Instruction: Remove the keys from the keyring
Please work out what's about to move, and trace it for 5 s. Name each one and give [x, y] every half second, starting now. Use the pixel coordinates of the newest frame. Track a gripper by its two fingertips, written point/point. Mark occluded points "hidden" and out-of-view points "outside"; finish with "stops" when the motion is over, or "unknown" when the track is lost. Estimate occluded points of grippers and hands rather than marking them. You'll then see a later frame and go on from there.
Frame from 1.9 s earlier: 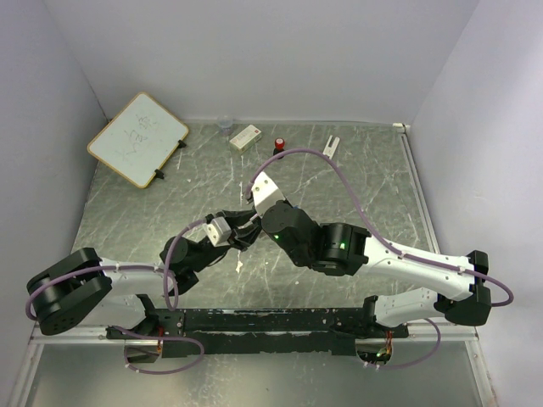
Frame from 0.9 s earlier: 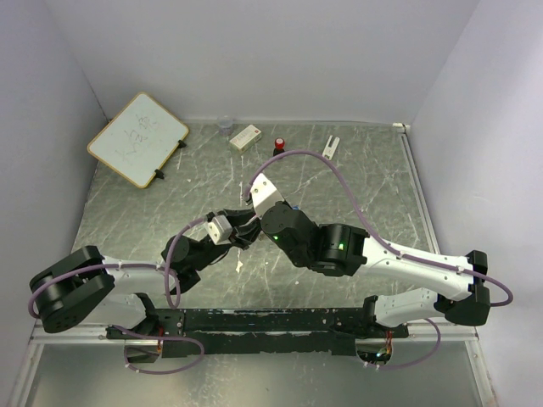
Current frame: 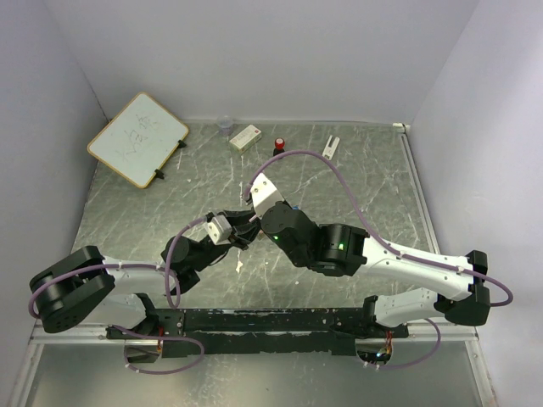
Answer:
metal keyring with clips: [257, 229] [258, 230] [258, 230] [258, 229] [255, 229] [256, 229] [257, 231] [260, 233] [265, 237] [268, 241] [262, 234]
robot's left gripper: [266, 208]/[270, 214] [266, 210]/[269, 214] [266, 210]/[269, 214] [265, 211]/[266, 212] [263, 212]/[263, 213] [262, 212]/[262, 213] [263, 214]/[264, 215] [264, 220]/[265, 221] [269, 226]/[269, 227] [273, 235]/[273, 235] [263, 225]/[270, 246]
robot's right gripper: [266, 207]/[267, 206] [266, 207]/[267, 206] [266, 207]/[267, 206] [266, 207]/[267, 206] [264, 204]/[265, 203] [265, 201]/[266, 200] [267, 204]/[268, 203] [272, 207]/[273, 206] [275, 213]/[276, 212] [269, 217]/[270, 216] [269, 209]/[270, 207]

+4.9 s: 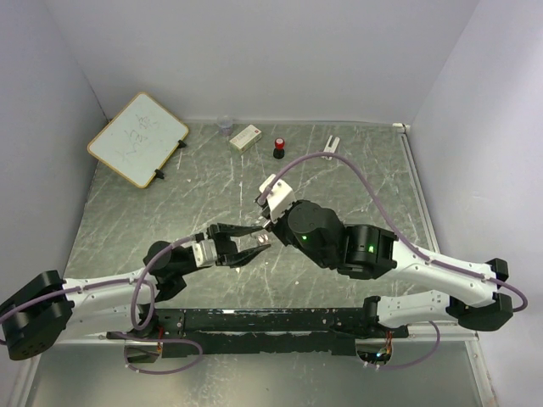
robot's left gripper: [265, 227]/[270, 244] [254, 208]/[269, 240] [258, 208]/[272, 235] [254, 203]/[269, 228] [252, 202]/[264, 219] [256, 205]/[264, 216] [258, 208]/[262, 214] [261, 212]/[261, 212] [260, 212]/[260, 212] [259, 216]/[259, 216] [257, 219]/[257, 219]

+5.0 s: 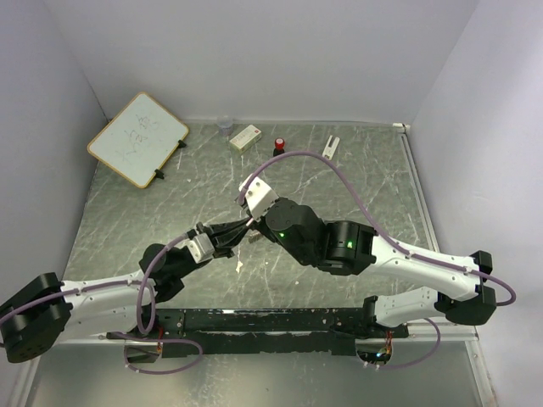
metal keyring with clips: [256, 232] [262, 232] [270, 209] [267, 207] [257, 219] [260, 217] stops
robot's left gripper: [257, 219]/[257, 219] [259, 226]/[259, 226] [262, 230]/[264, 236] [255, 208]/[268, 227] [258, 201]/[271, 216] [261, 201]/[272, 213] [261, 201]/[270, 210] [262, 198]/[271, 207] [263, 198]/[270, 205] [261, 196]/[267, 202] [260, 198]/[268, 206]
robot's right gripper: [260, 206]/[261, 205] [264, 204]/[265, 203] [271, 193]/[271, 192] [268, 194]/[269, 193] [265, 196]/[266, 195] stops

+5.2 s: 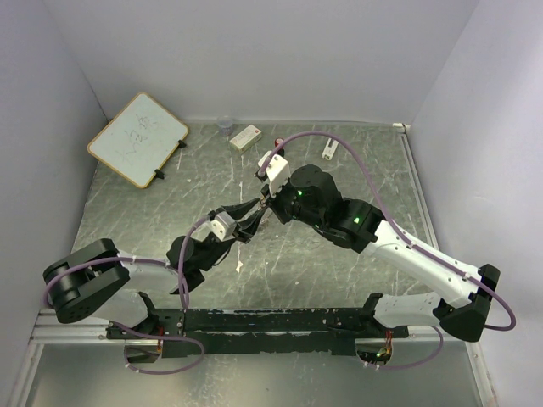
metal keyring with clips: [262, 215] [263, 215] [262, 217] [263, 221] [261, 222] [256, 227] [253, 228] [258, 237] [253, 239] [239, 231] [237, 233]
key with yellow tag: [266, 199] [266, 199] [266, 201] [266, 201] [264, 205] [265, 215] hidden hidden hidden hidden hidden
robot's left gripper: [260, 199]/[268, 206] [263, 201]/[267, 205] [266, 203]/[267, 205] [262, 206]/[262, 207] [260, 210]/[260, 210] [260, 218]/[260, 218] [261, 227]/[261, 227] [257, 234]/[257, 234] [259, 227]/[259, 227] [244, 212]/[244, 212] [233, 219]/[233, 219]
robot's right gripper: [263, 199]/[264, 198] [263, 199]/[264, 198] [264, 201]/[265, 200] [265, 197]/[266, 195] [262, 199]/[263, 198] [261, 208]/[262, 207] [249, 216]/[250, 215] [257, 202]/[258, 201] [295, 176]/[296, 175] [289, 192]/[290, 192] [271, 196]/[272, 195]

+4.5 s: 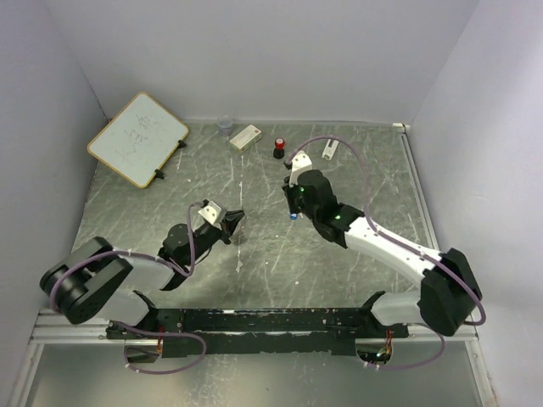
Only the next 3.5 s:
robot's left gripper: [243, 212]/[243, 212] [232, 220]/[232, 220] [230, 217]/[231, 218] [220, 207]/[225, 208] [208, 190]/[225, 197] [188, 191]/[214, 201] [173, 200]/[201, 206] [168, 203]/[196, 209]
robot's right gripper: [286, 192]/[288, 192] [270, 196]/[271, 195] [260, 195]/[261, 195] [263, 200]/[266, 198] [263, 195]/[274, 189] [289, 170]/[321, 166] [328, 179]/[362, 184] [351, 186]/[384, 198]

